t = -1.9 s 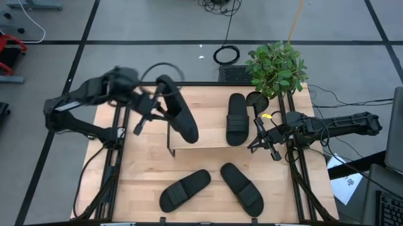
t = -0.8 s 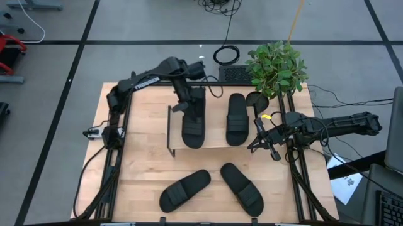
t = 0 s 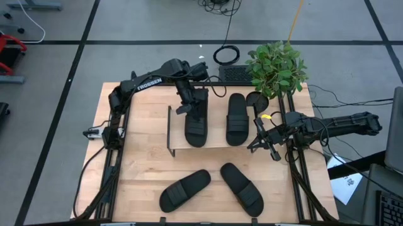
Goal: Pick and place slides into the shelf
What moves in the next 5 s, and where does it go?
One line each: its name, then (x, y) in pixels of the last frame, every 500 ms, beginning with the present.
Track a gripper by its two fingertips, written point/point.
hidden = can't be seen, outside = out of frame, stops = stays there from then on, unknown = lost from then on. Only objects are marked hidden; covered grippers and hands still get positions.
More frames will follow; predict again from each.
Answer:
robot's left gripper: (198, 121)/(198, 121) (201, 127)/(201, 127) (203, 124)/(203, 124) (204, 122)/(202, 126) (203, 118)/(200, 127) (184, 129)/(182, 133) (189, 124)/(189, 124) (159, 107)/(159, 107) (159, 113)/(159, 113) (161, 119)/(161, 119) (167, 128)/(167, 128)
robot's right gripper: (247, 148)/(247, 148) (247, 148)/(247, 148) (248, 148)/(248, 148) (248, 148)/(248, 148) (248, 148)/(248, 148) (247, 148)/(247, 148) (249, 147)/(249, 147) (250, 134)/(250, 134) (262, 116)/(262, 116) (266, 112)/(266, 112) (263, 116)/(263, 116)

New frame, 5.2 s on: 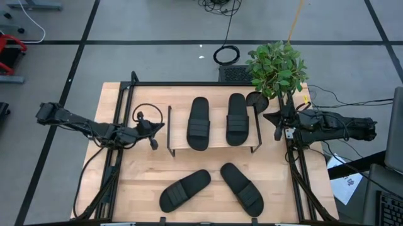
robot's right gripper: (262, 116)/(262, 116) (270, 138)/(270, 138) (270, 164)/(270, 164) (262, 176)/(262, 176) (260, 186)/(257, 178) (255, 201)/(250, 188) (256, 209)/(252, 196) (257, 198)/(254, 189) (255, 195)/(252, 187) (250, 189)/(245, 182) (247, 191)/(242, 184)

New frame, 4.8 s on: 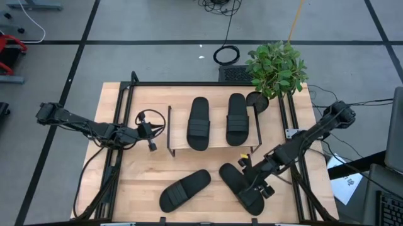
black slide sandal: (242, 189) (242, 189) (243, 191) (235, 180) (232, 173) stops
robot's right gripper: (248, 190)/(243, 183) (248, 196)/(244, 190) (248, 200)/(247, 198) (235, 184)/(235, 184) (231, 177)/(230, 174) (234, 182)/(230, 172) (248, 196)/(246, 187) (241, 193)/(240, 188) (236, 192)/(235, 182) (232, 187)/(231, 178) (231, 183)/(231, 174)

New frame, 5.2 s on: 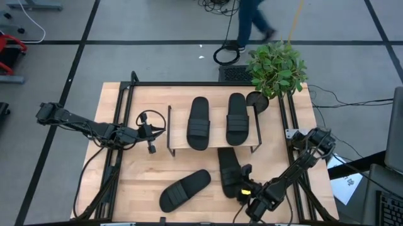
black slide sandal: (230, 169) (229, 164) (230, 159) (236, 152) stops
robot's left gripper: (166, 129)/(166, 130) (166, 129)/(166, 130) (166, 129)/(166, 130) (166, 129)/(166, 130) (166, 129)/(166, 130) (166, 129)/(166, 130) (168, 130)/(168, 131) (168, 131)/(168, 132) (164, 126)/(164, 127) (159, 120)/(159, 121) (162, 130)/(163, 131)
robot's right gripper: (231, 181)/(231, 172) (229, 169)/(229, 169) (228, 163)/(228, 163) (235, 153)/(235, 153) (235, 161)/(236, 157) (234, 168)/(236, 159) (242, 170)/(244, 163) (254, 147)/(255, 147) (269, 129)/(269, 129) (269, 131)/(269, 131) (264, 133)/(264, 133)

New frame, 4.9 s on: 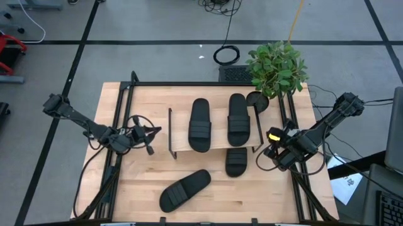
robot's left gripper: (162, 128)/(162, 128) (165, 137)/(165, 138) (171, 146)/(171, 146) (172, 149)/(172, 150) (172, 148)/(172, 149) (171, 143)/(172, 144) (170, 141)/(170, 142) (168, 142)/(168, 143) (166, 138)/(166, 139) (165, 137)/(165, 138) (163, 133)/(164, 133)
robot's right gripper: (267, 132)/(267, 132) (258, 138)/(258, 138) (257, 139)/(257, 139) (255, 143)/(255, 143) (255, 146)/(255, 146) (254, 149)/(254, 149) (255, 150)/(255, 150) (258, 146)/(258, 146) (259, 146)/(259, 146) (264, 144)/(264, 144) (262, 140)/(262, 140)

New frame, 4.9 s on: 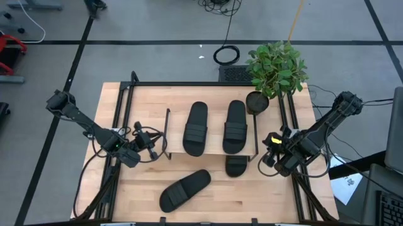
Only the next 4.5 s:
robot's left gripper: (164, 133)/(164, 134) (157, 123)/(157, 123) (155, 120)/(155, 120) (155, 120)/(155, 121) (155, 120)/(155, 121) (156, 121)/(156, 121) (157, 127)/(157, 127) (158, 156)/(158, 157) (161, 190)/(161, 190) (169, 194)/(168, 200)
robot's right gripper: (262, 141)/(262, 141) (273, 156)/(273, 156) (255, 182)/(255, 182) (245, 187)/(245, 186) (235, 182)/(235, 182) (237, 173)/(237, 173) (239, 189)/(239, 189) (263, 191)/(263, 191) (262, 159)/(262, 159) (261, 158)/(261, 158)

